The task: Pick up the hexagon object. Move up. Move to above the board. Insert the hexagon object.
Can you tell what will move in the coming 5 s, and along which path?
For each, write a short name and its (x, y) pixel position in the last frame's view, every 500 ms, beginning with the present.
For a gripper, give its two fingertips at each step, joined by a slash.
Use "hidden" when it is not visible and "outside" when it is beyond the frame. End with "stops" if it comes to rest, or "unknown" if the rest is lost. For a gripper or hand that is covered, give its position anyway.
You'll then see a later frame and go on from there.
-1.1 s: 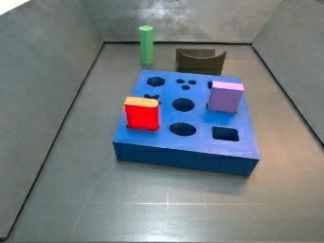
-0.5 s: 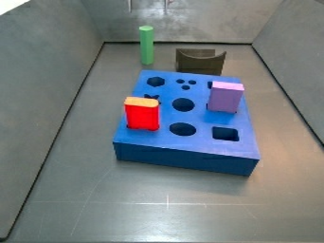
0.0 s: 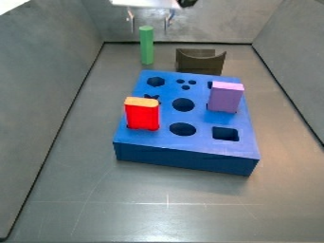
green hexagonal peg: (147, 45) (147, 45) (150, 44) (149, 41) (151, 26) (154, 11) (156, 0) hidden hidden hidden hidden
gripper: (165, 34)/(136, 33) (158, 47)/(142, 46) (157, 46)/(145, 46) (156, 46)/(143, 45) (156, 32)/(143, 31) (162, 10)/(148, 11) outside outside outside outside outside

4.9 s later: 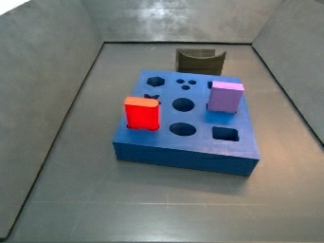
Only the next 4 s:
green hexagonal peg: hidden hidden (165, 0) (164, 13) (160, 35) (157, 57) (156, 59) (157, 63) (166, 70)
blue board with shaped holes: (186, 121) (186, 121) (186, 121) (186, 121) (186, 121) (186, 121) (186, 121) (188, 119) (195, 116)
red rounded block: (142, 114) (142, 114) (142, 114) (142, 114) (142, 114) (142, 114) (142, 114) (145, 112) (153, 108)
purple rectangular block: (225, 97) (225, 97) (225, 97) (225, 97) (225, 97) (225, 97) (225, 97) (227, 95) (233, 93)
gripper: outside outside outside (177, 8)/(155, 7) (172, 40)/(153, 40) (168, 62)/(151, 63) (167, 62)/(150, 63) (164, 66)/(147, 67) (175, 72)/(159, 72)

